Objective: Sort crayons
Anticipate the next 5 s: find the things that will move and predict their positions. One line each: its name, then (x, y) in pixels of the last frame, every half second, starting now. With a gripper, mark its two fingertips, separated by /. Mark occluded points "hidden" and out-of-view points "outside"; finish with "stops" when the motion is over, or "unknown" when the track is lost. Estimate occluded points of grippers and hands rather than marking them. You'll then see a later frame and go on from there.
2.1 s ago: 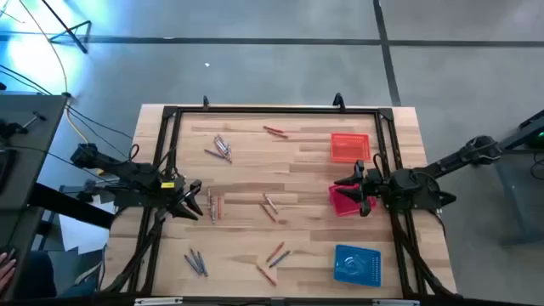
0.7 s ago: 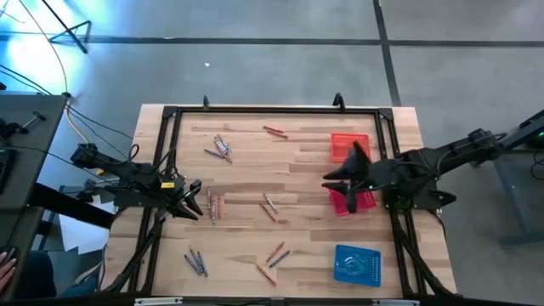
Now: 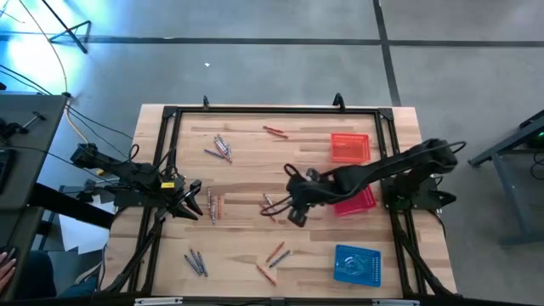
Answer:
robot's right gripper: (288, 202)/(291, 197) (274, 211)/(277, 206) (272, 206)/(276, 202) (270, 207)/(274, 203) (271, 207)/(273, 204) (274, 207)/(274, 206) (286, 183)/(286, 183) (338, 143)/(339, 143) (353, 151)/(354, 151) (349, 153)/(351, 152) (321, 147)/(327, 144)

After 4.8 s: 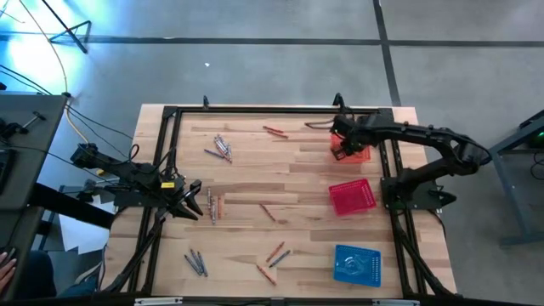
red crayon: (268, 212) (268, 212) hidden hidden hidden hidden hidden hidden hidden hidden (334, 167)
robot's right gripper: (347, 148)/(353, 145) (283, 183)/(286, 178) (266, 208)/(269, 203) (263, 212)/(267, 207) (266, 214)/(269, 209) (267, 215)/(271, 210) (269, 213)/(270, 211) (271, 211)/(271, 211) (280, 199)/(280, 199) (308, 182)/(308, 182) (335, 166)/(335, 165)

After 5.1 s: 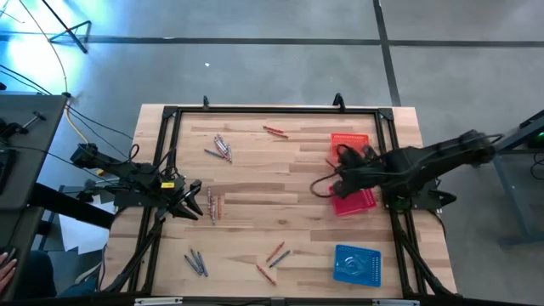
red crayon: (334, 167) (345, 186) (346, 193) hidden hidden hidden (343, 196) stops
robot's right gripper: (337, 170)/(337, 170) (347, 190)/(347, 189) (349, 196)/(349, 196) (349, 199)/(351, 198) (344, 195)/(346, 193) (309, 214)/(310, 210) (291, 235)/(291, 230) (294, 251)/(293, 247) (289, 255)/(288, 250) (286, 258)/(284, 254) (285, 260)/(283, 256)

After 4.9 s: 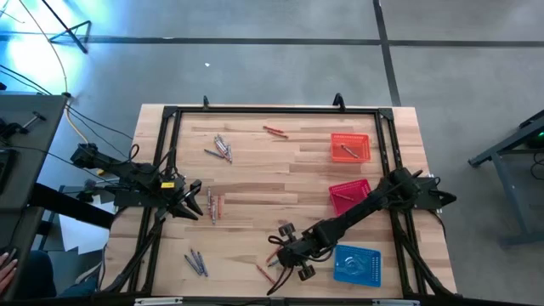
blue crayon: (279, 259) (277, 258) (278, 258) (292, 255) (306, 251) (332, 250) (346, 250) (354, 258) (360, 264) (360, 264) (356, 271)
red crayon: (275, 252) (275, 252) (272, 249) (270, 246) (269, 243) (267, 241) (266, 239) (264, 237) (262, 235) (260, 232) (258, 228)
robot's right gripper: (285, 260)/(283, 255) (283, 256)/(282, 253) (287, 256)/(287, 256) (297, 252)/(297, 252) (319, 248)/(319, 248) (340, 251)/(340, 251) (353, 251)/(353, 251) (358, 261)/(358, 261) (366, 268)/(366, 268) (366, 268)/(366, 268) (368, 273)/(369, 268)

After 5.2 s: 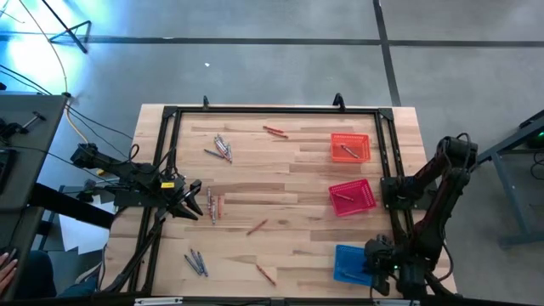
red crayon: (257, 227) (254, 223) (252, 220) hidden hidden hidden hidden hidden hidden (338, 192) (346, 201)
robot's right gripper: (361, 272)/(362, 267) (302, 235)/(301, 230) (261, 220)/(260, 216) (252, 216)/(250, 212) (253, 218)/(251, 214) (249, 216)/(249, 216) (253, 211)/(253, 211) (284, 197)/(284, 197) (313, 182)/(313, 182) (341, 198)/(341, 198) (352, 202)/(352, 202)

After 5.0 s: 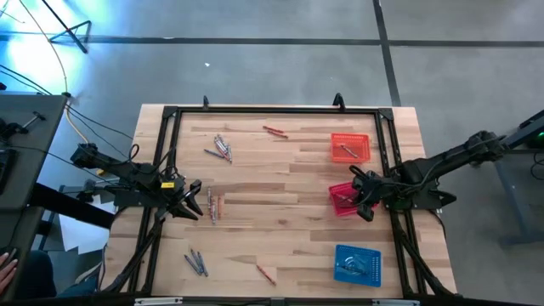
robot's right gripper: (352, 202)/(352, 202) (352, 201)/(352, 201) (351, 197)/(351, 197) (352, 196)/(353, 196) (352, 197)/(353, 195) (350, 201)/(352, 197) (315, 214)/(316, 210) (275, 251)/(275, 245) (259, 279)/(259, 273) (264, 273)/(265, 268) (265, 281)/(267, 275)

